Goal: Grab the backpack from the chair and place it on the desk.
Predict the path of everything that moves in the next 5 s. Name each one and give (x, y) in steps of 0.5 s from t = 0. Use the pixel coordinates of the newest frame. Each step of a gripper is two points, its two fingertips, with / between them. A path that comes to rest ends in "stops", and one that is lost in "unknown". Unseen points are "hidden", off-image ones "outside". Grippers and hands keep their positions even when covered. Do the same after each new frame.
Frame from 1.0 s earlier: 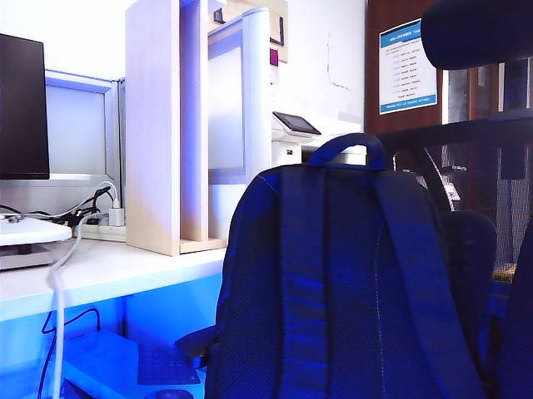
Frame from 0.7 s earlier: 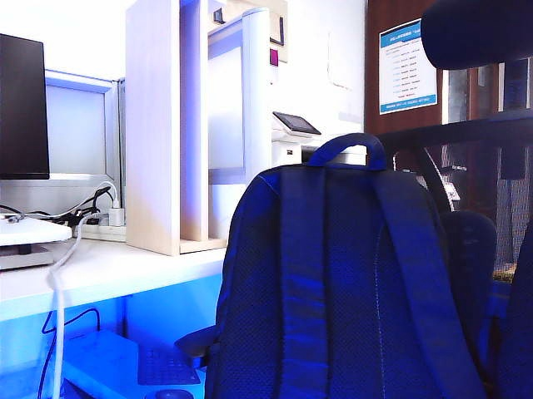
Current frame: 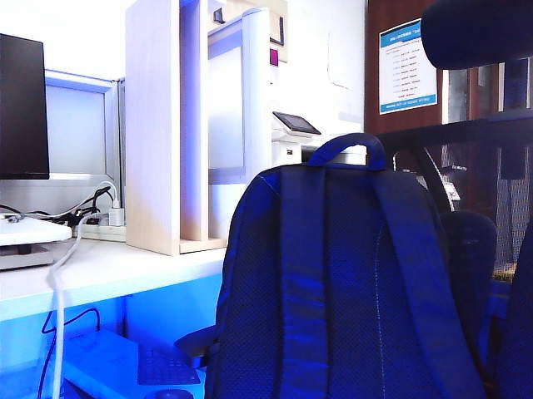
dark blue backpack: (341, 298) (341, 298) (341, 298) (341, 298) (341, 298) (341, 298) (292, 242) (167, 120) (69, 91) (6, 153) (53, 204)
robot's left gripper: outside outside outside (201, 123)/(225, 104) (242, 162)/(268, 154) (257, 233)/(280, 231) (260, 168)/(262, 168) outside outside outside outside
robot's right gripper: outside outside outside outside (528, 126)/outside (526, 130)/outside (526, 130)/outside (510, 93)/(528, 148) outside/(519, 60) (508, 4)/(514, 66) (508, 5)/(514, 69)

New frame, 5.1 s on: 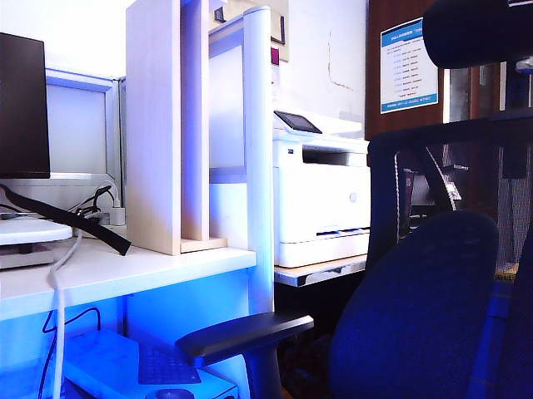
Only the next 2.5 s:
robot's right gripper: (508, 5)/(514, 69) (510, 21)/(520, 75) (519, 45)/(531, 77) (524, 52)/outside outside outside

